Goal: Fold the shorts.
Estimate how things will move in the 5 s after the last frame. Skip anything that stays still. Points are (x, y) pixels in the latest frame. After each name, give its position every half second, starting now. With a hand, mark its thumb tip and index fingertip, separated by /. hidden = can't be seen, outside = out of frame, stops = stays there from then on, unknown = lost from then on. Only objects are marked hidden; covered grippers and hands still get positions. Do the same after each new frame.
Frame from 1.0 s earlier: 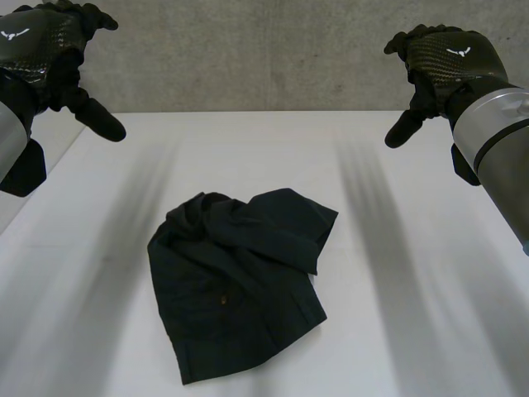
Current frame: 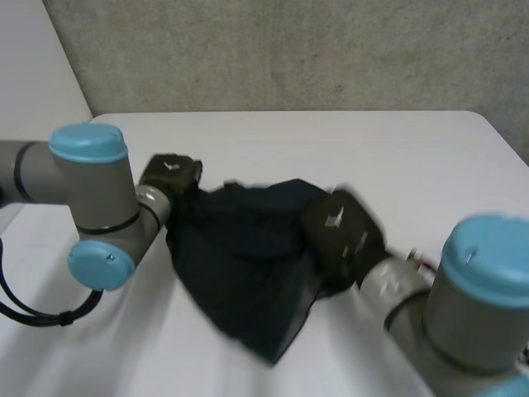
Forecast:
dark green shorts: (253, 252) (275, 224) (279, 218) (277, 212) (269, 187) (292, 145) (285, 195) (306, 198) (306, 198) (299, 201) (297, 205)
left robot hand: (188, 208)/(198, 192) (191, 238)/(198, 202) (189, 254)/(210, 182) (180, 277)/(197, 231) (164, 196)/(176, 161) outside (136, 83)/(138, 51) (194, 136)/(200, 59) (230, 244)/(246, 217) (203, 216)/(212, 157) (202, 220)/(212, 172)
right robot hand: (326, 289)/(308, 244) (345, 201)/(310, 145) (375, 241)/(342, 180) (379, 264)/(349, 219) (386, 184)/(362, 147) outside (397, 114)/(378, 86) (374, 182)/(349, 124) (403, 255)/(383, 185) (402, 236)/(382, 191) (403, 233)/(383, 197)

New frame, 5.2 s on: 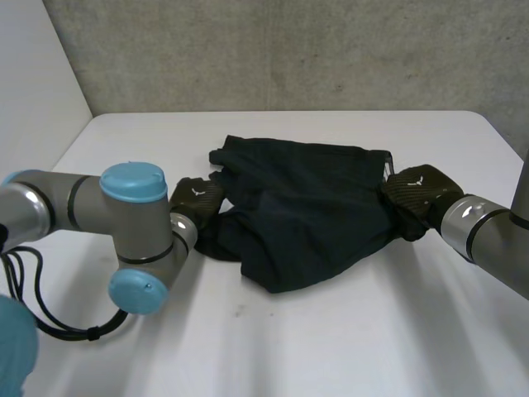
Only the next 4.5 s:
dark green shorts: (298, 208) (286, 212) (273, 216) (273, 216) (274, 212) (293, 260) (295, 151) (298, 41) (295, 143) (292, 244)
left robot hand: (208, 230)/(222, 198) (194, 209)/(206, 162) (179, 189)/(191, 126) (198, 288)/(210, 250) (191, 265)/(203, 235) (145, 301)/(172, 258) outside outside outside (136, 294)/(163, 243)
right robot hand: (403, 235)/(384, 198) (382, 237)/(367, 203) (361, 240)/(349, 207) (364, 240)/(353, 207) (365, 238)/(353, 206) (379, 336)/(359, 314) outside outside outside (394, 321)/(371, 294)

